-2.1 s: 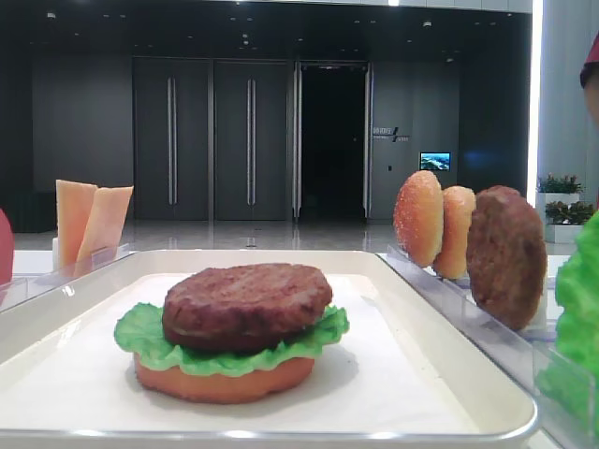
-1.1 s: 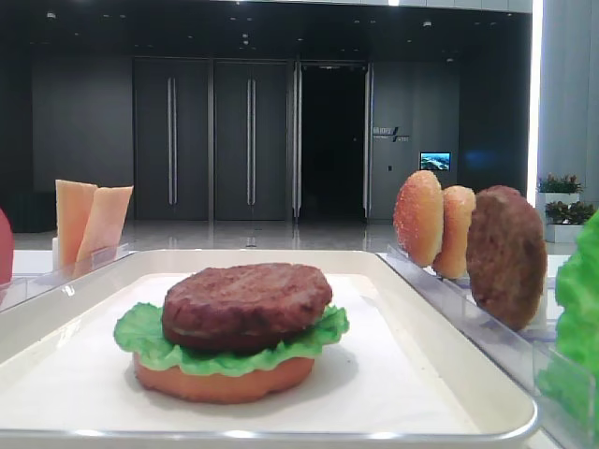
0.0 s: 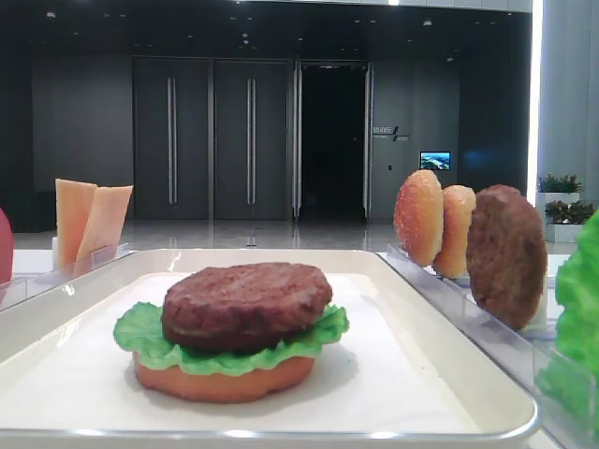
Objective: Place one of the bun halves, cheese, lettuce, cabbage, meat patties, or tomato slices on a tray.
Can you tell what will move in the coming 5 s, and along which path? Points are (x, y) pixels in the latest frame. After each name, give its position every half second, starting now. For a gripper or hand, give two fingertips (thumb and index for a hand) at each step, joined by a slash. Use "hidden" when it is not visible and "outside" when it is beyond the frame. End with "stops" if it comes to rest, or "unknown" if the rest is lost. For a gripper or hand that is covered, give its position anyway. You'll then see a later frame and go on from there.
robot's left gripper: outside outside outside outside/(39, 139) (62, 156)/(120, 157) (72, 161)/(131, 162) (98, 186)/(156, 186) (106, 199)/(164, 199) (95, 212)/(149, 216) (82, 214)/(115, 220) (87, 215)/(90, 216)

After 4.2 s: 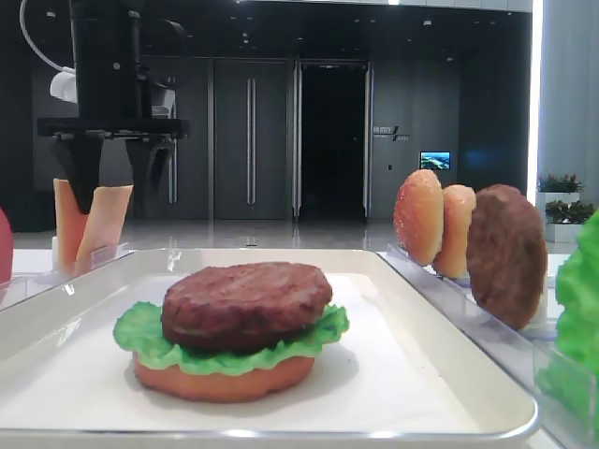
orange cheese slice: (103, 229) (98, 228) (93, 227) (88, 195) (84, 162) (85, 126) (99, 87) (85, 98) (149, 114) (213, 130) (256, 152)
human hand on the right: outside outside outside outside outside outside (228, 227)/(235, 231) (319, 227)/(328, 233) outside outside outside
robot's left gripper: (95, 216)/(147, 220) (81, 214)/(103, 218) (87, 215)/(90, 216) (92, 194)/(95, 195) (94, 132)/(98, 133) (73, 105)/(77, 105) (92, 61)/(96, 60) (66, 71)/(70, 70) (150, 103)/(154, 101) (226, 92)/(231, 88) (257, 123)/(262, 118)

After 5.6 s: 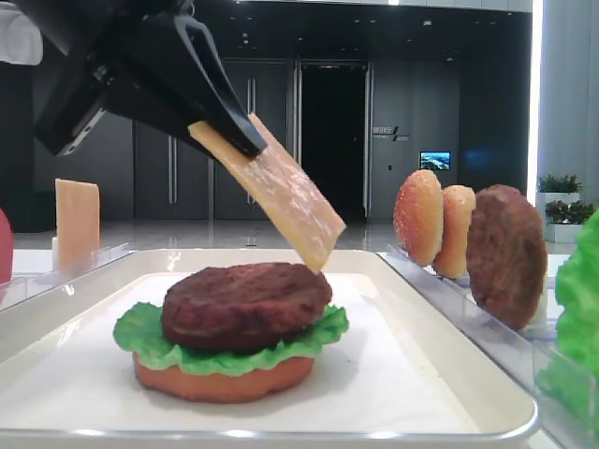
orange cheese slice: (271, 191) (273, 206) (270, 215) (267, 221) (265, 227) (264, 229) (259, 235) (250, 246) (245, 259) (246, 274) (246, 275)
robot's left gripper: (279, 162)/(283, 157) (282, 179)/(287, 174) (279, 188)/(284, 184) (274, 200)/(279, 196) (264, 210)/(284, 191) (262, 213)/(285, 190) (253, 220)/(281, 194) (238, 234)/(295, 181) (195, 251)/(277, 184) (125, 218)/(210, 163) (7, 147)/(88, 116)

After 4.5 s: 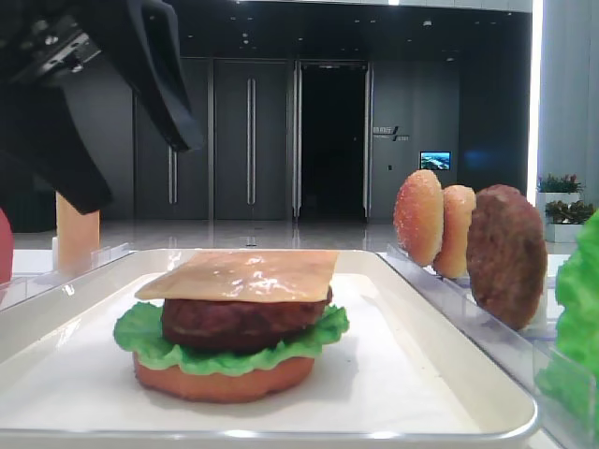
robot's left gripper: (119, 216)/(205, 162) (5, 144)/(86, 113) outside/(27, 42) outside outside outside outside stops

